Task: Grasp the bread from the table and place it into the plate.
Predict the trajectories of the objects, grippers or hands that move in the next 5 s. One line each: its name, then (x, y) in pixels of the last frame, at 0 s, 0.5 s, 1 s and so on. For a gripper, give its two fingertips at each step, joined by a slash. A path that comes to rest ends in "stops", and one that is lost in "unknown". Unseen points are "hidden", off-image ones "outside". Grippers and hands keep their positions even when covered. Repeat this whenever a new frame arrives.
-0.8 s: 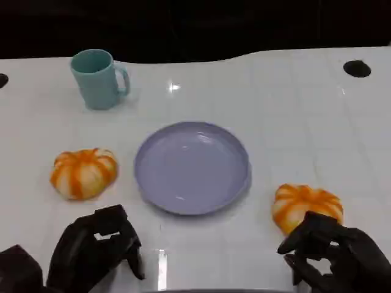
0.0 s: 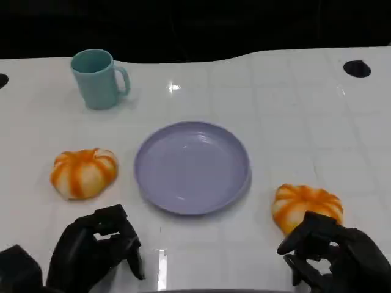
orange striped bread roll: (307, 214) (307, 214) (307, 214) (307, 214) (307, 214) (307, 214) (305, 211) (301, 203) (303, 200) (309, 198) (302, 183)
right gripper: (284, 256)/(278, 252) (290, 251)/(279, 236) (295, 251)/(280, 208) (297, 255)/(278, 188) (300, 255)/(274, 190) (305, 253)/(274, 192) (304, 248)/(273, 191) (300, 235)/(272, 187) (300, 228)/(276, 194) (304, 229)/(284, 198) (298, 213)/(280, 183)

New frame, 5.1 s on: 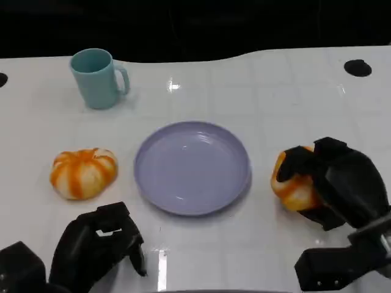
orange striped bread roll: (301, 179) (276, 161) (238, 157) (210, 152) (197, 158) (191, 167) stops
right gripper: (296, 209)/(279, 179) (271, 192)/(254, 161) (234, 186)/(216, 156) (209, 180)/(186, 146) (201, 177)/(177, 132) (200, 177)/(177, 124) (204, 185)/(181, 127) (223, 197)/(204, 168) (256, 215)/(240, 217) (275, 232)/(263, 238) (284, 241)/(274, 244)

